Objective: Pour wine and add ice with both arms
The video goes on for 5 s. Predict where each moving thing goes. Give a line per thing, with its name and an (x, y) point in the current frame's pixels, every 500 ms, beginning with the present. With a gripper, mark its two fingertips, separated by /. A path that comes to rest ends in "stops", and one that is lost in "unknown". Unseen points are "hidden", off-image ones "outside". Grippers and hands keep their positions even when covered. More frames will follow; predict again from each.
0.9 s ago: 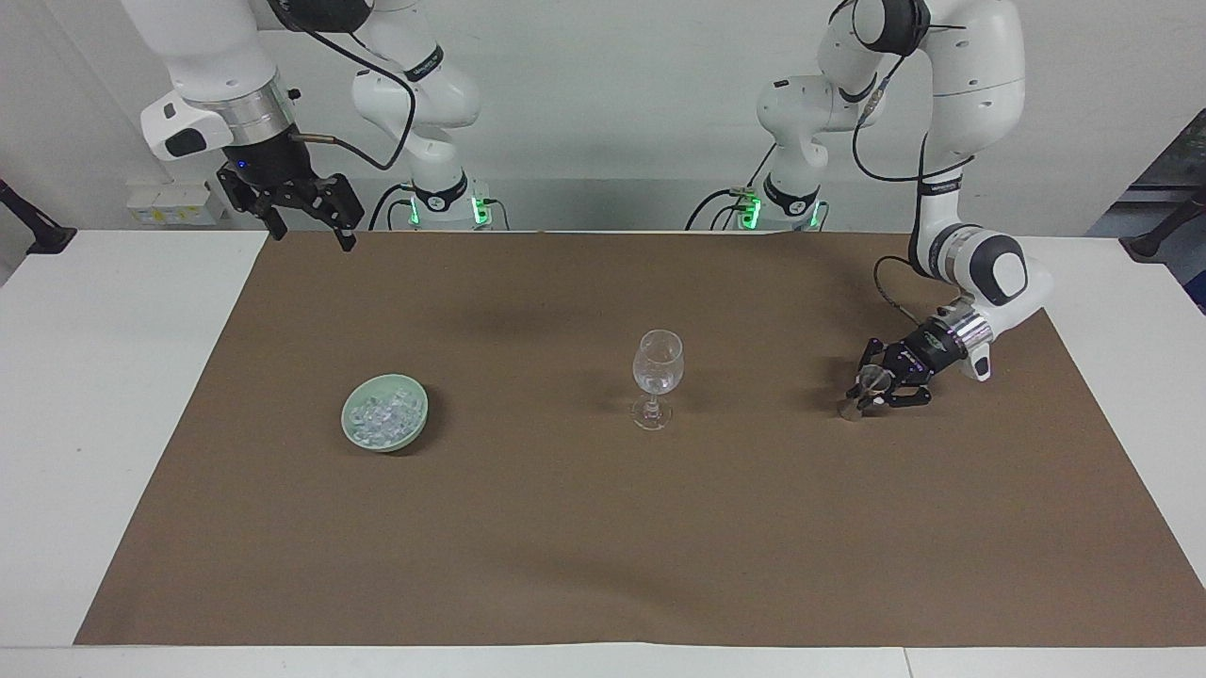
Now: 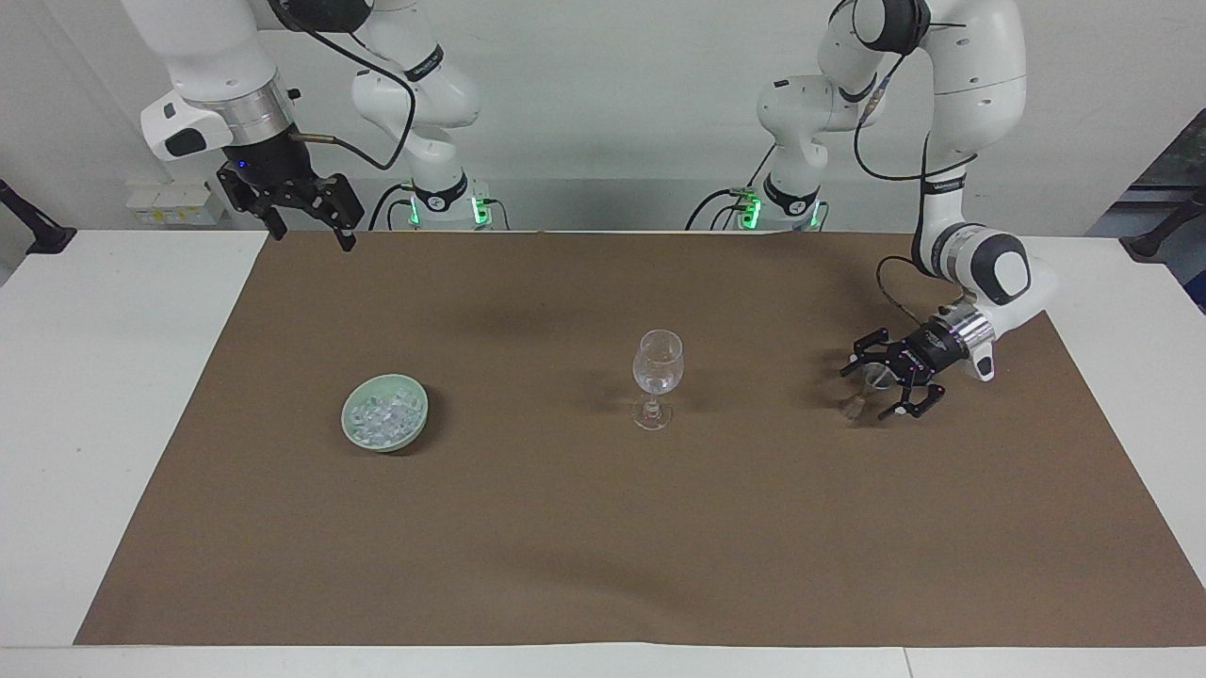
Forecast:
clear ice cube: (384, 418) (384, 418) (384, 418) (384, 418) (384, 418) (384, 418) (384, 418) (384, 418) (383, 418) (379, 415) (403, 399)
robot's left gripper: (882, 418)/(846, 379) (888, 411)/(858, 371) (917, 399)/(897, 359) (960, 382)/(952, 347) (1010, 353)/(1020, 330) (1015, 306)/(1044, 293) (968, 251)/(1019, 243) (916, 241)/(980, 239) (904, 254)/(966, 252) (901, 240)/(964, 240) (898, 223)/(962, 224)
robot's right gripper: (283, 235)/(348, 245) (283, 235)/(348, 245) (283, 235)/(348, 245) (279, 237)/(344, 247) (289, 319)/(352, 327) (326, 390)/(382, 398) (357, 401)/(401, 407) (363, 413)/(406, 419) (372, 417)/(397, 420) (373, 418)/(390, 420) (372, 401)/(390, 403)

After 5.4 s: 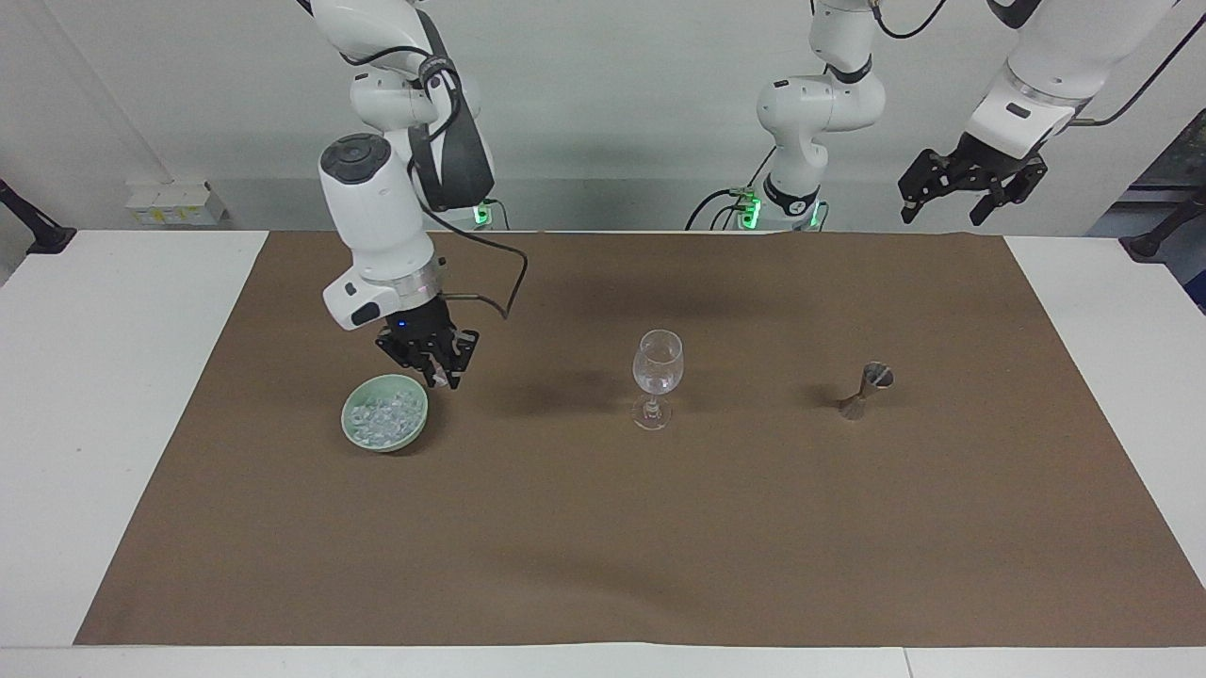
clear ice cube: (441, 379) (534, 348) (604, 332) (642, 334) (658, 335) (660, 360) (658, 373) stops
robot's right gripper: (435, 382)/(454, 384) (541, 351)/(561, 351) (589, 335)/(609, 335) (636, 345)/(656, 346) (647, 341)/(667, 343) (647, 344)/(670, 346) (635, 342)/(675, 345) (527, 311)/(588, 322) (357, 271)/(421, 285) (326, 247)/(392, 261) (338, 249)/(403, 261)

